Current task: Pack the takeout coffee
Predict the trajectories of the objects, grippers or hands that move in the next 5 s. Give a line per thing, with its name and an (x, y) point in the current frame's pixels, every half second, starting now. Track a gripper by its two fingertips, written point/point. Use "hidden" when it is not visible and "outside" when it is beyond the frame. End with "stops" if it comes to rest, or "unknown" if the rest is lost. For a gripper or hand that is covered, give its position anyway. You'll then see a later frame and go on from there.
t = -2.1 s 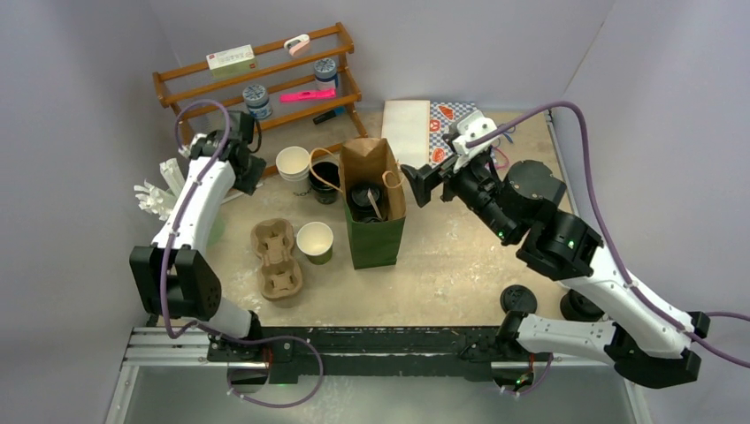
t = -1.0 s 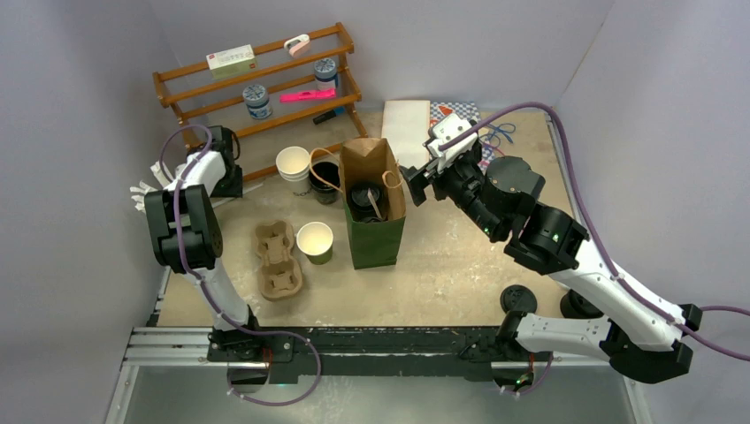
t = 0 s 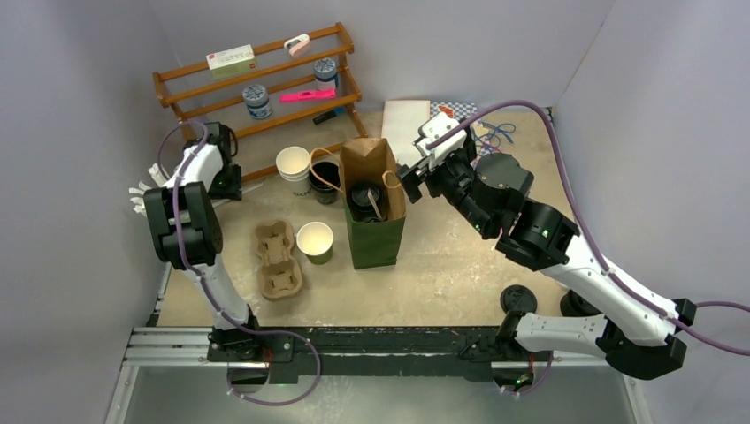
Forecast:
white wrapped straw: (236, 196) (236, 196) (236, 196) (236, 196) (236, 196) (237, 196) (242, 181) (248, 127) (255, 73) (310, 87) (344, 125)
robot's left gripper: (238, 199)/(238, 188) (243, 184)/(244, 170) (248, 194)/(248, 185) (250, 196)/(249, 185) (250, 198)/(249, 189) (253, 194)/(253, 193) (260, 190)/(260, 189) (265, 171)/(265, 170) (279, 99)/(279, 98) (325, 115)/(326, 115) (357, 157)/(357, 157)
robot's right gripper: (397, 162)/(432, 133) (395, 162)/(430, 133) (398, 161)/(433, 132) (399, 160)/(434, 131) (400, 159)/(435, 130) (399, 159)/(433, 130) (400, 159)/(435, 130) (399, 160)/(433, 131) (391, 166)/(424, 142) (398, 165)/(432, 149) (420, 161)/(455, 152)

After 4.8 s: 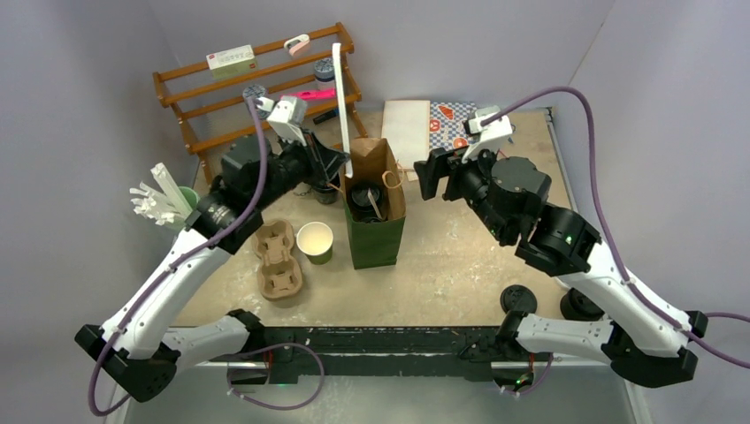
white wrapped straw: (342, 110) (348, 149) (353, 185) (351, 186) (350, 187) (350, 187) (369, 188) (389, 188) (404, 189) stops
green paper bag: (373, 203) (373, 203) (373, 203) (371, 203) (369, 203) (367, 203) (387, 202) (407, 201) (423, 200) stops
black-lidded coffee cup: (366, 199) (366, 199) (366, 199) (365, 199) (364, 198) (364, 198) (381, 198) (398, 197) (411, 197) stops
robot's left gripper: (347, 153)/(348, 153) (359, 168)/(360, 168) (337, 174)/(363, 179) (315, 165)/(343, 165) (310, 169)/(332, 167) (317, 159)/(319, 159) (351, 146)/(352, 146) (352, 144)/(380, 142) (268, 127)/(311, 125) (219, 182)/(257, 167) (217, 224)/(251, 209)
robot's right gripper: (417, 161)/(452, 150) (420, 164)/(456, 155) (417, 167)/(453, 157) (381, 188)/(416, 175) (390, 181)/(396, 179) (401, 169)/(401, 169) (443, 150)/(443, 150) (432, 151)/(469, 144) (458, 148)/(504, 139) (487, 157)/(525, 166) (490, 208)/(521, 219)

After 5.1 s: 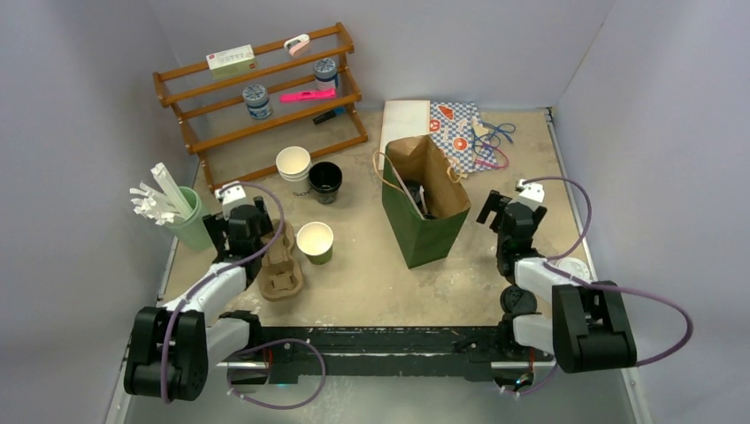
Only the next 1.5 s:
robot's left gripper: (220, 228)/(253, 216) (238, 205)/(273, 201) (247, 196)/(280, 196) (249, 195)/(283, 195)
robot's right gripper: (488, 205)/(519, 215) (483, 194)/(514, 200) (474, 201)/(505, 203) (474, 197)/(505, 200)

